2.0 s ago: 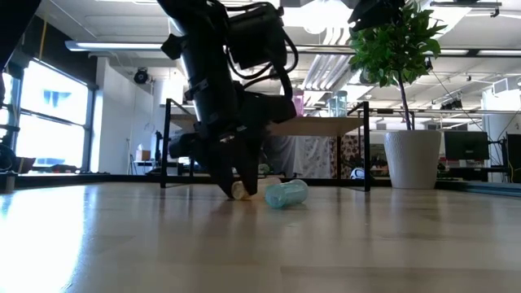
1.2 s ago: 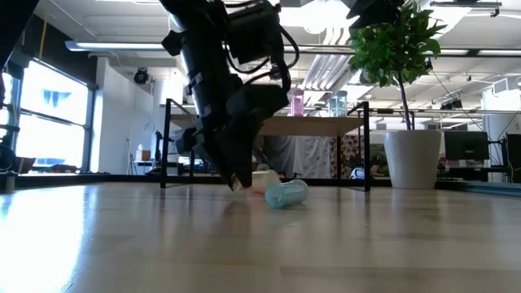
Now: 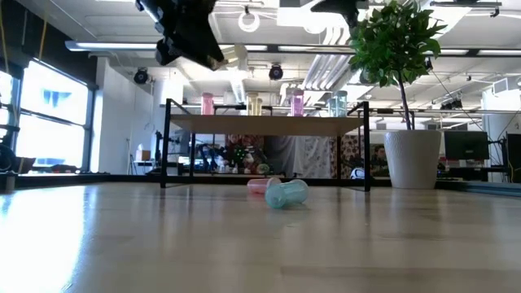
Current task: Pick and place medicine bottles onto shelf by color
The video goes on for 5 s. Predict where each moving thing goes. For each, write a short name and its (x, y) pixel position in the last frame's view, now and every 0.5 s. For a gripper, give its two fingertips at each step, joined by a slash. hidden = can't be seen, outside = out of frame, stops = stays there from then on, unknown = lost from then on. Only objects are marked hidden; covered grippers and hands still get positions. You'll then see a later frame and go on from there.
yellow medicine bottle: (227, 56) (220, 31) (220, 7) (223, 3) (223, 3) (224, 2) (229, 3) (230, 4) (230, 4) (232, 6) (241, 17)
robot's left gripper: (221, 69)/(225, 64) (215, 48)/(218, 42) (221, 23)/(223, 16) (225, 19)/(226, 13) (226, 14)/(226, 8) (226, 14)/(226, 8) (231, 14)/(232, 8) (233, 12)/(234, 5) (232, 14)/(233, 8) (231, 18)/(234, 6) (228, 28)/(233, 15)
robot's right gripper: outside/(310, 12) outside outside outside outside outside outside outside outside outside (232, 2)/(234, 9)

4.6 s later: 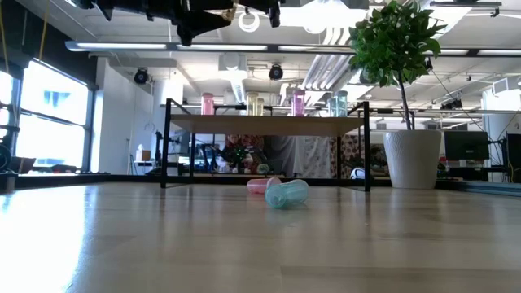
yellow medicine bottle: (232, 7) (244, 20) (263, 36) (269, 58) (263, 82) (261, 98) (261, 107) (260, 107) (253, 95) (258, 103) (260, 107)
robot's left gripper: (231, 21)/(234, 8) (227, 30)/(232, 16) (221, 38)/(228, 27) (211, 48)/(220, 40) (207, 51)/(217, 44) (207, 52)/(216, 44) (207, 52)/(217, 44) (207, 52)/(217, 44) (207, 54)/(216, 47) stops
robot's right gripper: outside (234, 6)/(237, 13) (255, 30)/(258, 34) (264, 50)/(267, 53) (255, 75)/(258, 79) (252, 90)/(255, 93) (252, 102)/(255, 105) (252, 105)/(254, 107) (245, 86)/(247, 88) (249, 101)/(251, 103) (252, 106)/(253, 108)

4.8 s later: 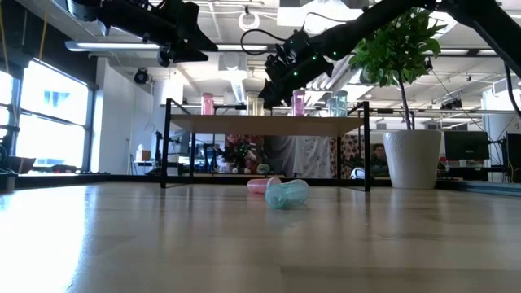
robot's left gripper: (207, 57)/(216, 49) (207, 57)/(216, 49) (207, 57)/(216, 49) (207, 57)/(216, 49) (206, 59)/(215, 52) (203, 62)/(213, 57) (189, 52)/(199, 47) (179, 47)/(189, 40) (176, 56)/(186, 49) stops
robot's right gripper: (251, 105)/(253, 107) (252, 108)/(254, 110) (252, 109)/(255, 112) (252, 108)/(255, 111) (251, 93)/(254, 96) (256, 69)/(260, 73) (244, 59)/(248, 63) (231, 35)/(236, 40) (232, 83)/(236, 85) (236, 89)/(240, 91) (240, 91)/(244, 93)

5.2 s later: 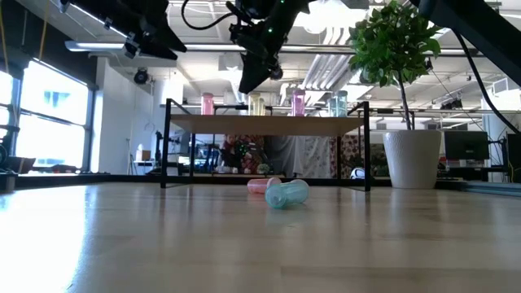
robot's left gripper: (176, 57)/(185, 50) (176, 57)/(185, 50) (179, 53)/(187, 46) (174, 66)/(180, 58) (160, 79)/(167, 65) (120, 86)/(135, 64) (65, 94)/(93, 70) (4, 129)/(51, 106) outside/(45, 111) outside/(8, 154) outside/(2, 167)
robot's right gripper: (241, 92)/(245, 93) (241, 91)/(245, 93) (243, 63)/(247, 68) (262, 64)/(266, 70) (278, 73)/(280, 79) (272, 86)/(274, 92) (277, 90)/(278, 95) stops

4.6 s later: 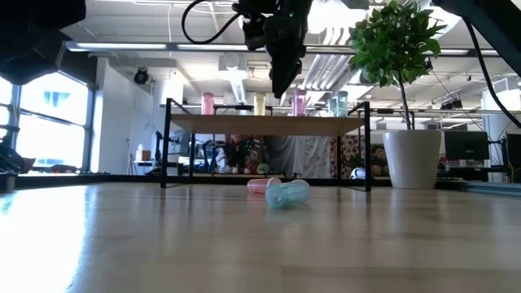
purple medicine bottle: hidden hidden hidden hidden hidden (33, 150) (91, 106) (150, 63) (160, 63) (181, 42) (198, 30)
robot's left gripper: outside/(4, 162) outside outside outside outside (51, 182)/(66, 173) (151, 114)/(161, 103) (158, 84)/(164, 74) (166, 80)/(170, 71) (186, 58)/(187, 50) (203, 47)/(203, 38)
robot's right gripper: (276, 94)/(278, 98) (276, 94)/(278, 98) (275, 93)/(277, 98) (275, 93)/(277, 98) (276, 93)/(277, 98) (280, 73)/(281, 79) (281, 67)/(281, 74) (281, 65)/(282, 73) (271, 54)/(273, 64) (237, 16)/(239, 33) outside/(223, 14)

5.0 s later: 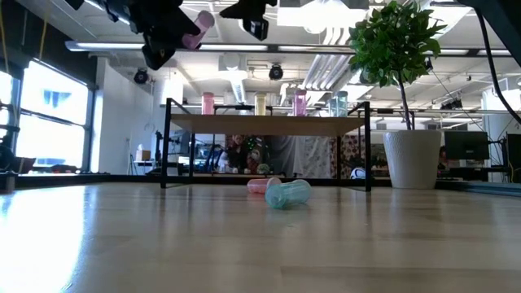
purple medicine bottle: (198, 30) (204, 25) (209, 19) (212, 13) (213, 13) (214, 13) (220, 14) (247, 17) (275, 19) (289, 49) (292, 83)
robot's left gripper: (203, 47)/(203, 38) (212, 38)/(211, 29) (213, 37)/(213, 29) (218, 28)/(218, 20) (219, 28)/(219, 20) (219, 29)/(219, 20) (218, 37)/(220, 18) (218, 36)/(220, 18) (217, 41)/(220, 26) (211, 42)/(218, 31) (203, 49)/(212, 39)
robot's right gripper: outside/(223, 14) outside/(209, 12) outside/(211, 14) outside/(212, 14) outside/(212, 11) outside/(212, 11) (213, 3)/(215, 14) (231, 11)/(233, 19) (267, 12)/(270, 17) (290, 40)/(293, 43) (287, 80)/(290, 83)

